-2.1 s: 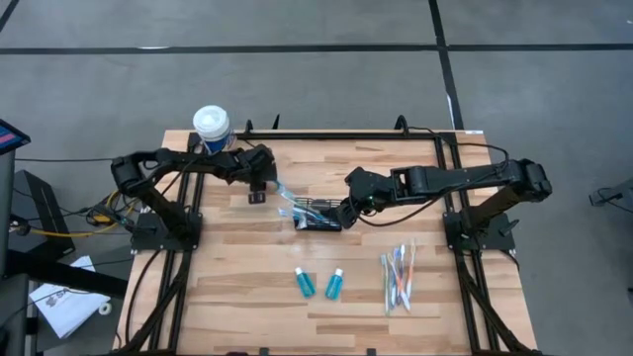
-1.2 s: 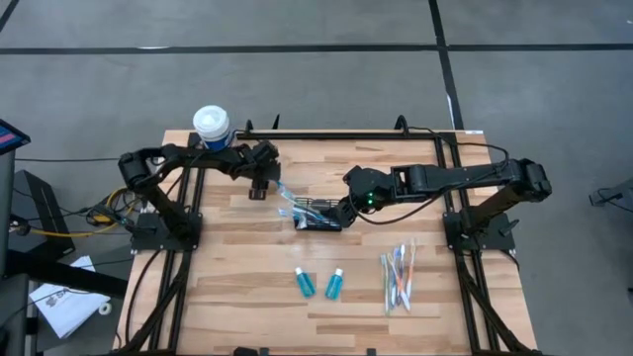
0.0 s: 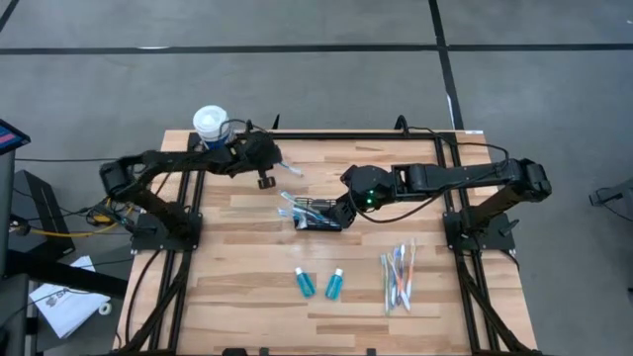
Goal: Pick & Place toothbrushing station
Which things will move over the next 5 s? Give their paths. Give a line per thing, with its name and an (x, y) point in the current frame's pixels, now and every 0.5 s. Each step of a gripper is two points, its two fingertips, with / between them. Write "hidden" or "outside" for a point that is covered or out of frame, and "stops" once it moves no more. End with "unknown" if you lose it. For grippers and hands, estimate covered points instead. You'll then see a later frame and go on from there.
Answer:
blue and white toothbrush: (282, 165) (281, 165) (281, 165) (281, 165) (279, 162) (275, 156) (271, 150) (268, 143) (278, 141) (290, 146) (293, 164)
robot's left gripper: (274, 159)/(274, 160) (261, 149)/(261, 149) (264, 156)/(264, 165) (265, 158)/(265, 168) (266, 164)/(265, 174) (272, 159)/(272, 161) (266, 143)/(266, 143) (249, 126)/(249, 126) (266, 121)/(266, 121) (278, 126)/(278, 126) (285, 144)/(285, 144)
robot's right gripper: (328, 210)/(336, 202) (324, 210)/(331, 201) (323, 210)/(329, 201) (323, 212)/(330, 203) (322, 212)/(327, 204) (319, 213)/(324, 205) stops

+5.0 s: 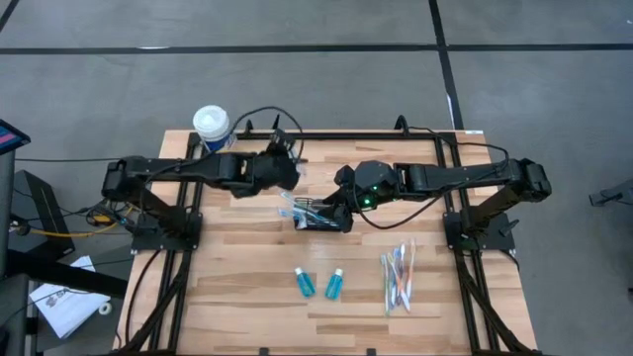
blue and white toothbrush: (293, 164) hidden (297, 201) (295, 200) (294, 198) (292, 193) (290, 189) stops
robot's left gripper: (285, 144)/(285, 144) (287, 167)/(287, 167) (283, 175)/(283, 175) (283, 178)/(283, 179) (291, 165)/(288, 173) (277, 126)/(281, 136) (269, 128)/(274, 136) (248, 141)/(253, 147) (247, 148)/(252, 154) stops
robot's right gripper: (318, 213)/(322, 203) (319, 214)/(323, 204) (319, 214)/(323, 204) (319, 214)/(323, 204) (318, 214)/(322, 204) (316, 205)/(321, 194) (355, 214)/(366, 207) (385, 263)/(399, 259) (379, 254)/(392, 251) stops

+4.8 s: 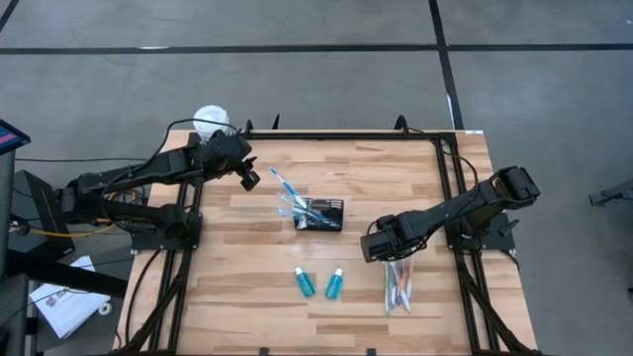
orange and white toothbrush: (399, 283) (399, 283) (397, 280) (379, 245) (344, 180) (329, 167) (329, 179) (330, 188) (330, 192) (331, 196) (331, 202)
robot's right gripper: (384, 254)/(393, 252) (374, 257)/(385, 254) (381, 247)/(382, 247) (364, 214)/(364, 214) (338, 149)/(338, 149) (323, 136)/(323, 136) (317, 145)/(317, 145) (319, 161)/(319, 161) (320, 166)/(320, 166) (318, 172)/(318, 172) (320, 177)/(320, 177)

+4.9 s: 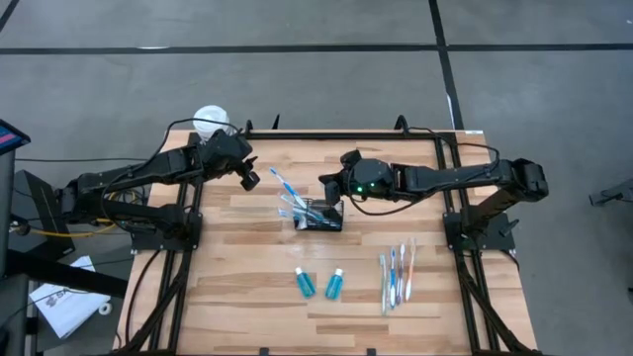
pale green toothbrush: (384, 285) (384, 285) (384, 285) (384, 285) (384, 285) (384, 285) (383, 284) (382, 283) (382, 282) (375, 260) (351, 201)
blue and white toothbrush: (393, 278) (393, 278) (393, 278) (393, 278) (393, 278) (393, 278) (392, 275) (390, 272) (389, 269) stops
robot's right gripper: (320, 178)/(320, 178) (317, 177)/(321, 174) (349, 159)/(357, 154) (387, 235)/(398, 230) (370, 256)/(381, 254) (375, 260)/(388, 259) (376, 261)/(387, 261) (379, 255)/(388, 255) (381, 249)/(382, 250) (359, 234)/(359, 234) (341, 176)/(341, 176)

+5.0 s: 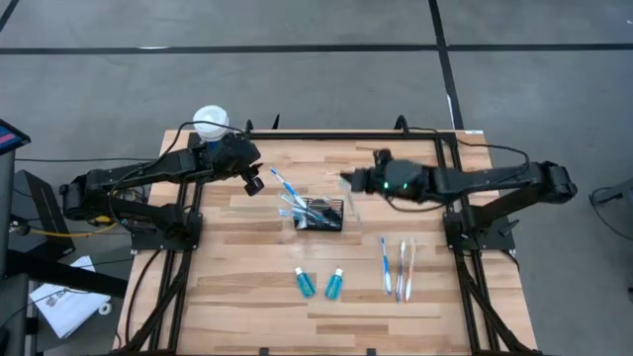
pale green toothbrush: (351, 201) (333, 179) (328, 185) (326, 190) stops
robot's right gripper: (341, 176)/(341, 176) (327, 155)/(327, 155) (317, 162)/(317, 162) (318, 167)/(318, 167) (320, 171)/(320, 171) (321, 162)/(321, 162) (321, 164)/(321, 164) (319, 164)/(322, 163) (318, 161)/(323, 158) (327, 191)/(333, 188) (368, 248)/(378, 247)

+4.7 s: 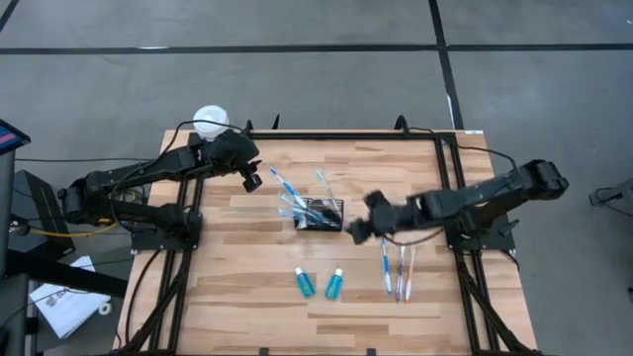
blue and white toothbrush: (386, 266) (386, 266) (386, 266) (386, 266) (386, 266) (385, 264) (381, 256) (365, 228) (349, 199) (337, 187) (335, 188)
robot's right gripper: (344, 226)/(352, 223) (362, 249)/(373, 248) (374, 242)/(387, 240) (368, 240)/(380, 238) (375, 241)/(388, 239) (377, 243)/(389, 242) (375, 240)/(375, 240) (353, 201)/(353, 201) (353, 164)/(353, 164) (337, 169)/(337, 169) (340, 166)/(340, 166)

